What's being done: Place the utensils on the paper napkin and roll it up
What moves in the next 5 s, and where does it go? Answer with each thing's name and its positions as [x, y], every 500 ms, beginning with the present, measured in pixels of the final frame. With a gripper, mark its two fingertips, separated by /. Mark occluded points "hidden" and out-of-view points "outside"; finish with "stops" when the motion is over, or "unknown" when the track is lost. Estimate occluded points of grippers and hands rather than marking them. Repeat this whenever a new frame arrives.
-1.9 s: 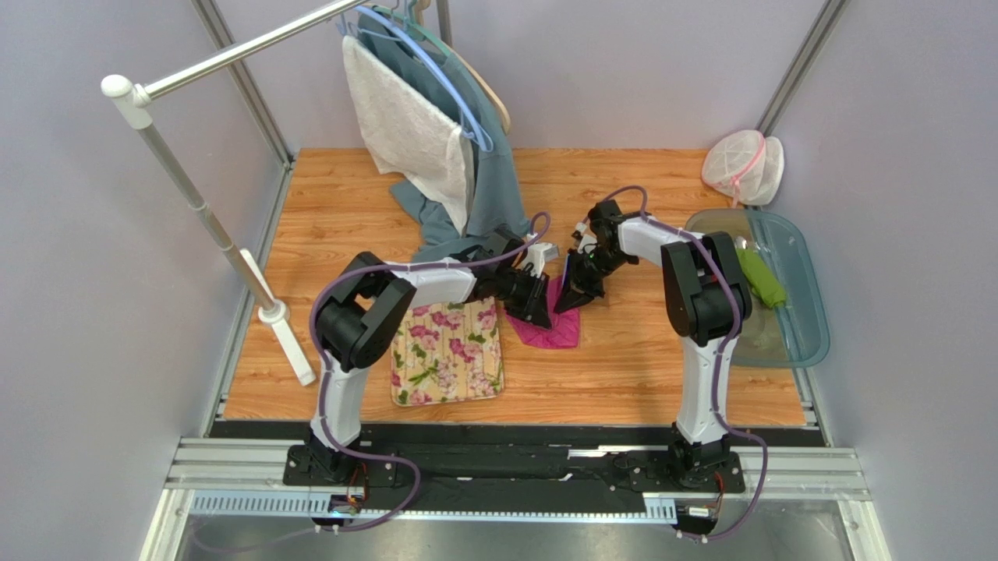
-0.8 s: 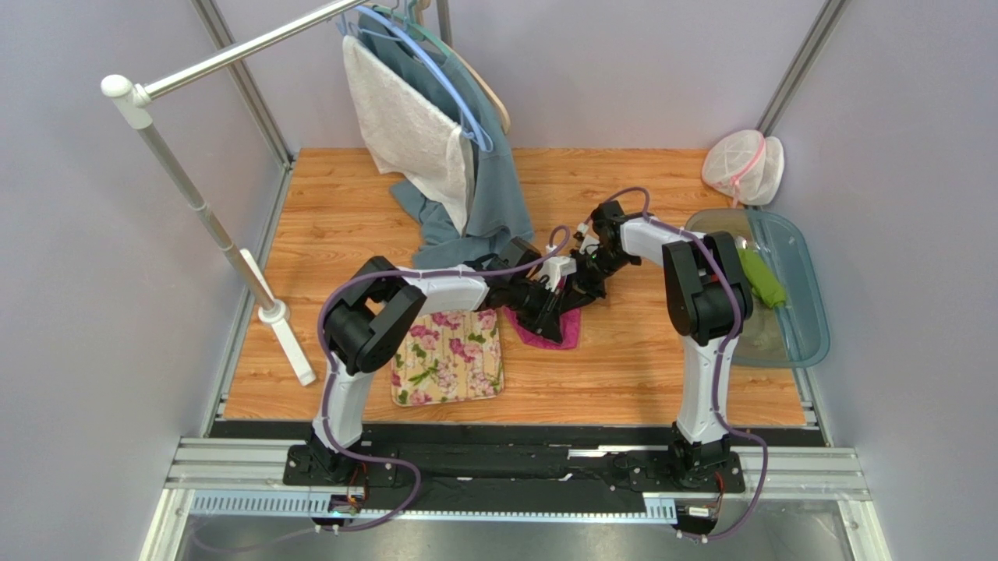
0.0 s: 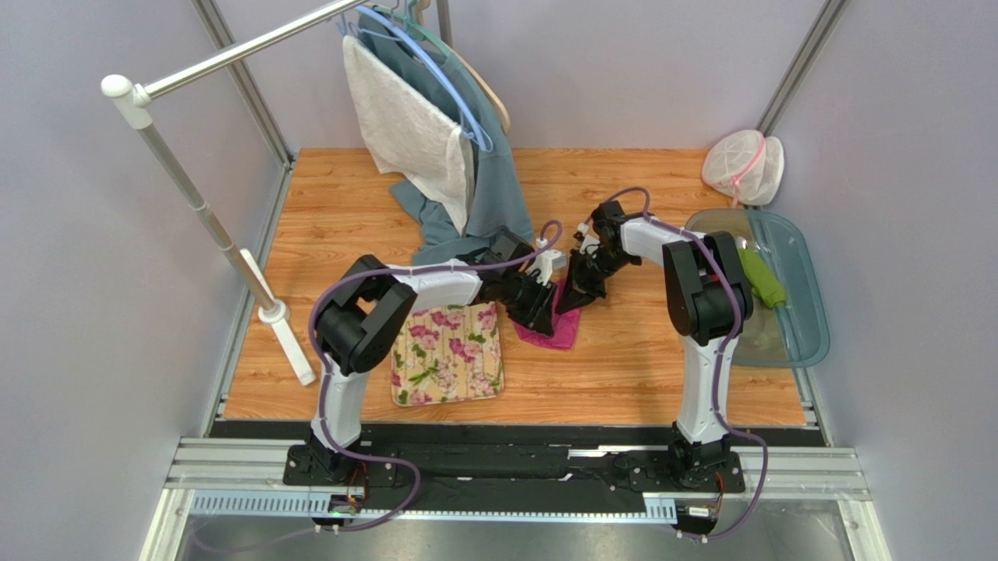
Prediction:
robot's left gripper: [544, 329]/[551, 333] [508, 292]/[530, 299] [506, 300]/[527, 308] [524, 319]/[537, 322] [530, 314]/[537, 314] [526, 309]/[541, 307] [539, 305]/[539, 305] [558, 315]/[558, 315] [553, 321]/[553, 321] stops
robot's right gripper: [560, 311]/[560, 311] [560, 312]/[560, 312] [559, 312]/[559, 312] [559, 312]/[559, 312] [559, 312]/[559, 312] [559, 312]/[559, 312] [559, 312]/[559, 312] [559, 312]/[559, 312] [559, 311]/[560, 311] [572, 291]/[573, 292] [570, 300]/[570, 300]

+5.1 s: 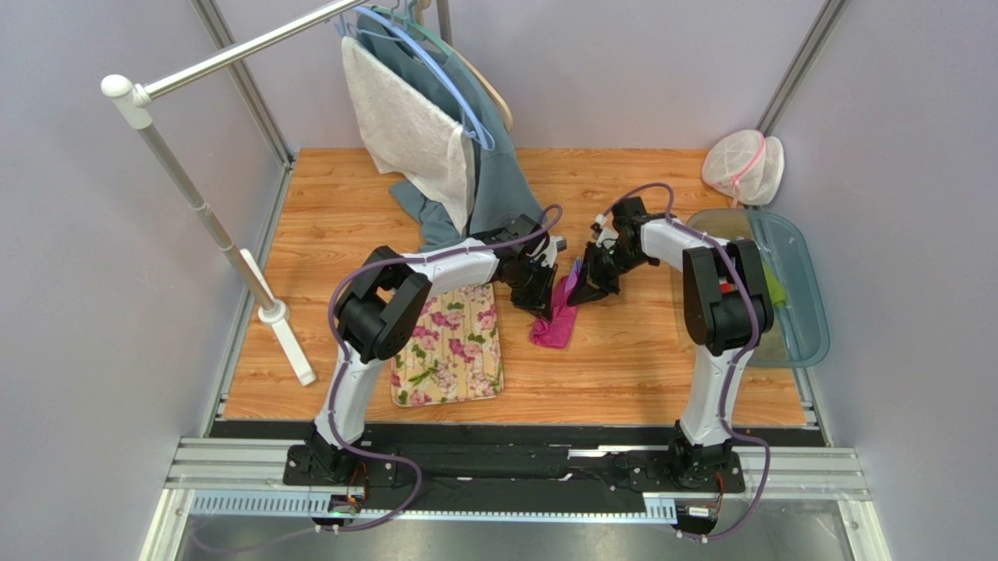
robot's left gripper: [549, 319]/[549, 319] [550, 320]/[550, 320] [563, 322]/[563, 322] [577, 320]/[577, 320] [584, 322]/[584, 322] [583, 327]/[583, 327] stops

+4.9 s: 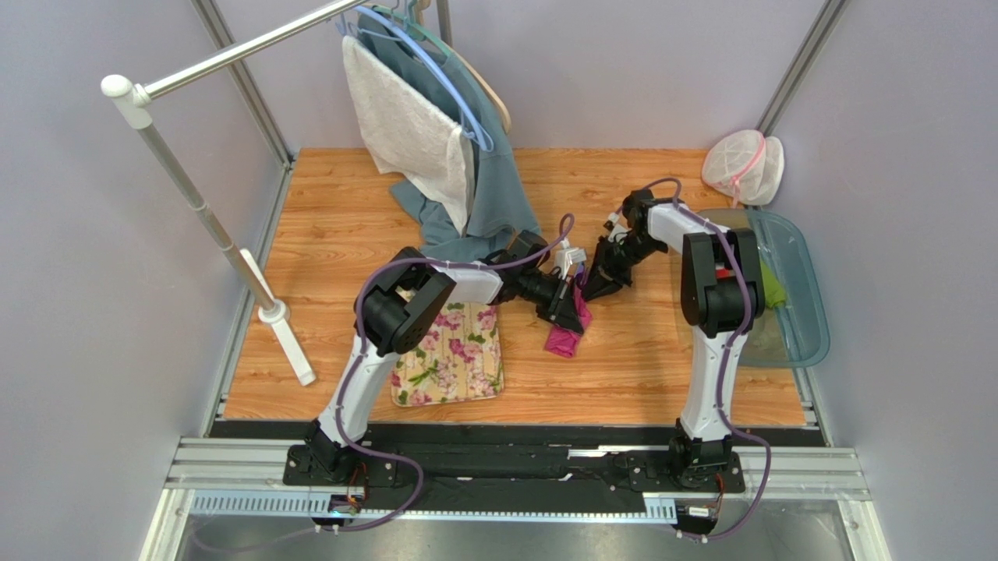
robot's left gripper: [583, 334]/[583, 334] [583, 334]/[590, 336] [583, 334]/[591, 336] [580, 329]/[589, 332] [576, 315]/[576, 315] [572, 341]/[572, 341] [578, 339]/[578, 339] [578, 339]/[578, 339] [578, 338]/[578, 338] [576, 335]/[578, 335] [553, 292]/[570, 297]

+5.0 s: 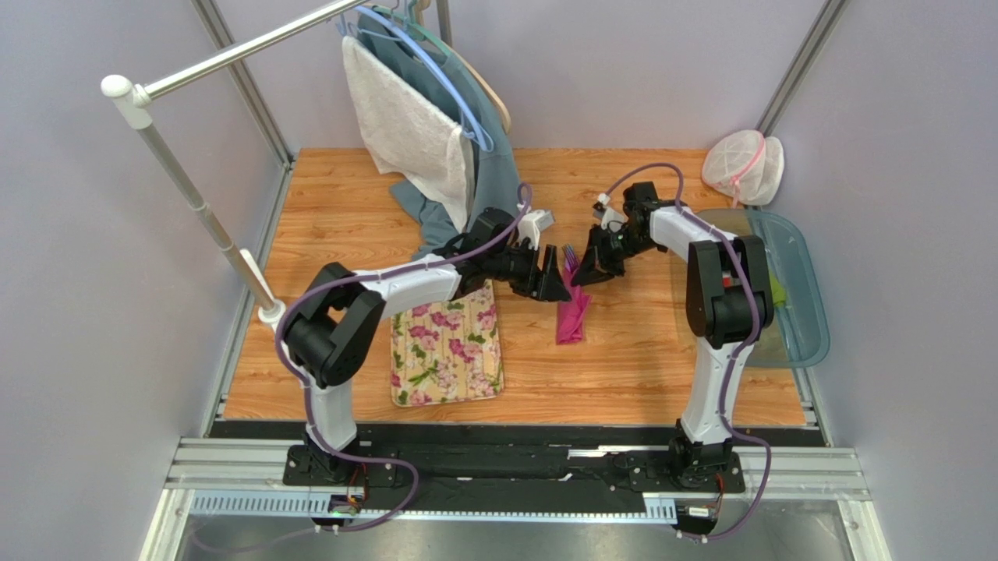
pink paper napkin: [572, 304] [572, 291] [565, 261] [547, 250] [532, 255] [526, 252] [527, 248] [518, 232] [517, 225] [518, 220] [520, 215]
iridescent knife: [572, 287] [570, 274] [560, 236] [540, 222] [521, 232] [515, 228] [513, 225] [504, 208] [501, 199] [502, 195] [504, 191]
dark metallic fork: [572, 291] [570, 279] [562, 246] [543, 234] [525, 243] [520, 238] [522, 236] [514, 219] [510, 212] [511, 205] [512, 198]
robot's left gripper: [553, 292]/[570, 297] [524, 276]/[545, 283] [509, 236]/[528, 259] [512, 234]/[519, 267] [525, 240]/[524, 263] [530, 240]/[529, 252] [530, 241]/[530, 241] [520, 221]/[520, 221] [520, 216]/[520, 216] [521, 218]/[521, 218] [523, 209]/[523, 209]
robot's right gripper: [574, 284]/[574, 284] [571, 272]/[571, 272] [562, 240]/[562, 240] [541, 233]/[541, 233] [524, 242]/[524, 242] [519, 236]/[519, 236] [522, 229]/[524, 224] [532, 243]/[551, 210] [554, 233]/[554, 233] [530, 233]/[530, 233] [528, 232]/[534, 225]

